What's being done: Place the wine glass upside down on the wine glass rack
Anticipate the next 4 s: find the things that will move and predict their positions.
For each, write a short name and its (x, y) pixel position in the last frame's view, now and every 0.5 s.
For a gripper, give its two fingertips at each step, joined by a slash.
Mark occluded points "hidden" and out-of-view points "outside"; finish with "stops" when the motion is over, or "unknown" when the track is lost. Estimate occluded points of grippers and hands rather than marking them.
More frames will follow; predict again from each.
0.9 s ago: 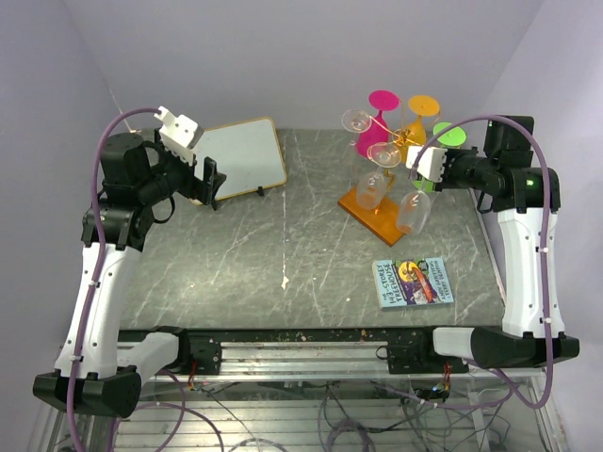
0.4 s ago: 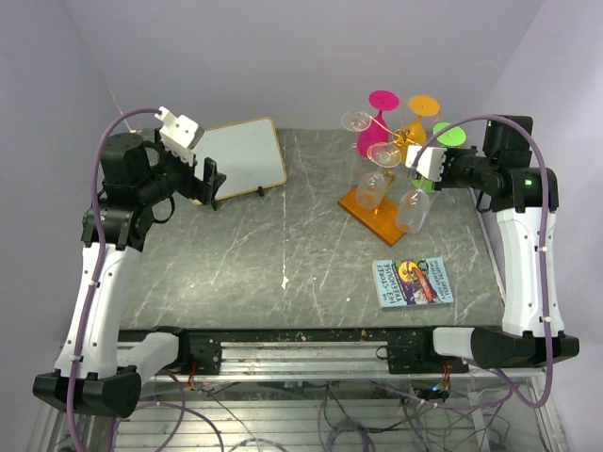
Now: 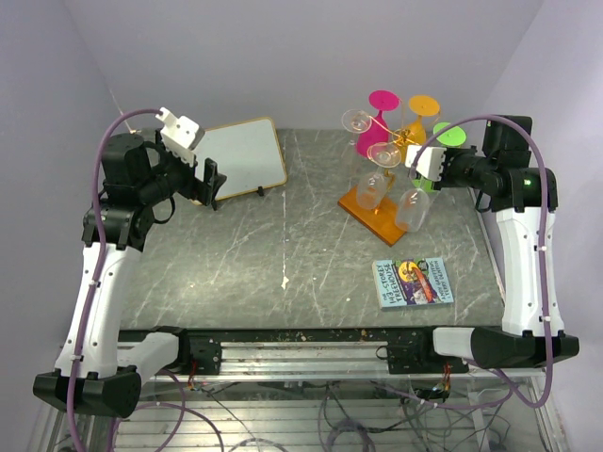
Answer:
clear wine glass: (415, 202) (416, 198) (409, 188) (411, 188) stops
robot's left gripper: (197, 157)/(226, 176) (197, 158)/(226, 177) (197, 158)/(226, 177) (197, 157)/(226, 177) (176, 153)/(211, 167) (134, 134)/(178, 138) (127, 139)/(171, 140) (125, 148)/(169, 150) (108, 158)/(156, 160)
robot's right gripper: (435, 162)/(435, 160) (435, 165)/(436, 160) (437, 175)/(443, 148) (449, 176)/(463, 143) (474, 148)/(516, 120) (468, 131)/(515, 118) (465, 139)/(513, 133) (476, 156)/(524, 157) (495, 165)/(548, 169)

